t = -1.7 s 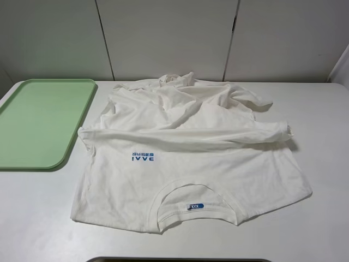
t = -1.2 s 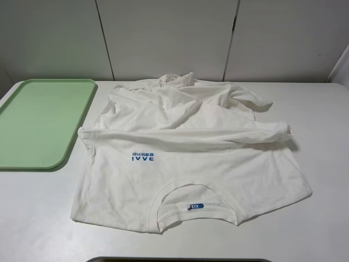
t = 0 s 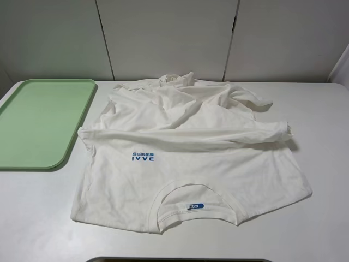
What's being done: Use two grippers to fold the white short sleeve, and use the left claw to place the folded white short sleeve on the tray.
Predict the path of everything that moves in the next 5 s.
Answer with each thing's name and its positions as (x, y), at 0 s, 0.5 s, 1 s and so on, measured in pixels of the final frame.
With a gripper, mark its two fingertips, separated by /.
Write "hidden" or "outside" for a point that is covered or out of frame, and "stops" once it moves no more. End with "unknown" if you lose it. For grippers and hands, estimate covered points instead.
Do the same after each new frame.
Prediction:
left gripper: outside outside (88, 105)/(86, 85) (96, 125)/(96, 103) (80, 131)/(78, 109) (71, 139)/(72, 106) (73, 144)/(78, 107) (79, 148)/(85, 113) (85, 151)/(91, 117) (95, 151)/(99, 118) (103, 152)/(105, 122)
right gripper: outside (316, 5)/(322, 0) (234, 64)/(241, 45) (208, 111)/(211, 90) (220, 136)/(218, 102) (241, 131)/(238, 94) (251, 131)/(248, 95) (244, 142)/(240, 109) (243, 151)/(239, 120) (245, 153)/(242, 122) (247, 155)/(244, 125)

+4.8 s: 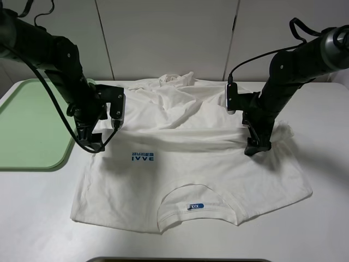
white short-sleeve shirt: (187, 156) (187, 156) (187, 155) (187, 155) (186, 145) (184, 125) (190, 94) (188, 74) (185, 64) (184, 60) (181, 58)
left gripper: (102, 151)/(105, 119) (105, 154)/(107, 127) (105, 149)/(107, 133) (106, 144)/(107, 139) (105, 127)/(106, 123) (98, 98)/(99, 94) (86, 71)/(86, 66) (67, 42)/(67, 38) (50, 15)/(50, 11) outside outside
right gripper: (247, 154)/(244, 124) (247, 156)/(244, 126) (245, 152)/(243, 134) (243, 149)/(243, 142) (245, 132)/(245, 127) (255, 99)/(255, 94) (273, 66)/(273, 62) (292, 42)/(291, 37) (305, 25)/(304, 20) (313, 14)/(312, 8) (318, 4)/(318, 1)

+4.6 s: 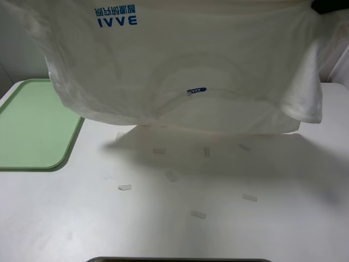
white short-sleeve shirt: (183, 59) (180, 57) (176, 57) (174, 64) (174, 77) (176, 89) (187, 99) (205, 101) (210, 109) (208, 121) (208, 132)
left gripper: outside outside outside outside outside outside (80, 28)/(80, 24) (102, 45)/(103, 42) (110, 74)/(111, 70) (108, 103)/(108, 99) (108, 130)/(107, 123)
right gripper: (315, 11)/(314, 5) (320, 1)/(319, 0) outside outside outside outside (280, 35)/(279, 32) (273, 34)/(273, 30) (271, 52)/(271, 49) (272, 79)/(272, 75) (274, 102)/(273, 97)

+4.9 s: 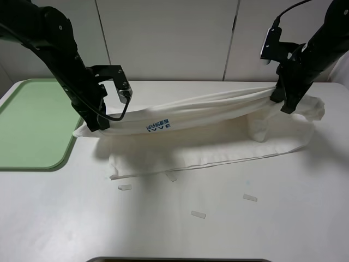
white short-sleeve shirt: (207, 131) (211, 136) (212, 137) (213, 138) (215, 140) stops
left gripper: (106, 128)/(106, 123) (116, 139)/(113, 119) (119, 142)/(115, 118) (119, 142)/(115, 118) (109, 143)/(107, 115) (70, 99)/(64, 61) outside outside outside outside outside
right gripper: (273, 101)/(272, 97) (278, 110)/(280, 99) (283, 107)/(285, 94) (292, 105)/(294, 91) (303, 110)/(310, 89) (279, 99)/(295, 68) (272, 93)/(290, 62) (267, 88)/(285, 56) (263, 84)/(282, 52) (260, 81)/(280, 47) (256, 76)/(276, 41)

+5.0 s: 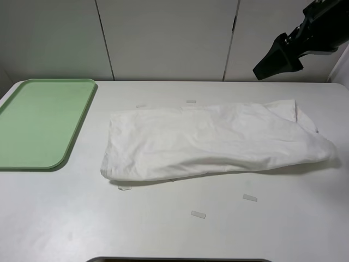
white short-sleeve shirt: (215, 140) (215, 140) (215, 140) (215, 140) (215, 140) (217, 140) (220, 140) (226, 140) (253, 124) (273, 115) (269, 120)
right gripper: (256, 76)/(276, 41) (262, 75)/(280, 42) (280, 100)/(308, 82) (297, 125)/(334, 120) (293, 129)/(328, 125) (291, 131)/(320, 129) (295, 131)/(309, 129) (301, 127)/(306, 126) (329, 86)/(333, 84) (346, 70)/(347, 68) (329, 78)/(331, 77)

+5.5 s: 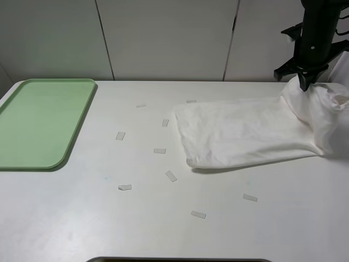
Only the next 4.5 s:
white short-sleeve shirt: (259, 128) (252, 129) (248, 130) stops
right gripper: (303, 91)/(306, 90) (285, 96)/(288, 95) (255, 100)/(290, 96) (238, 95)/(273, 89) (227, 81)/(264, 74) (269, 74)/(310, 64) outside outside outside outside

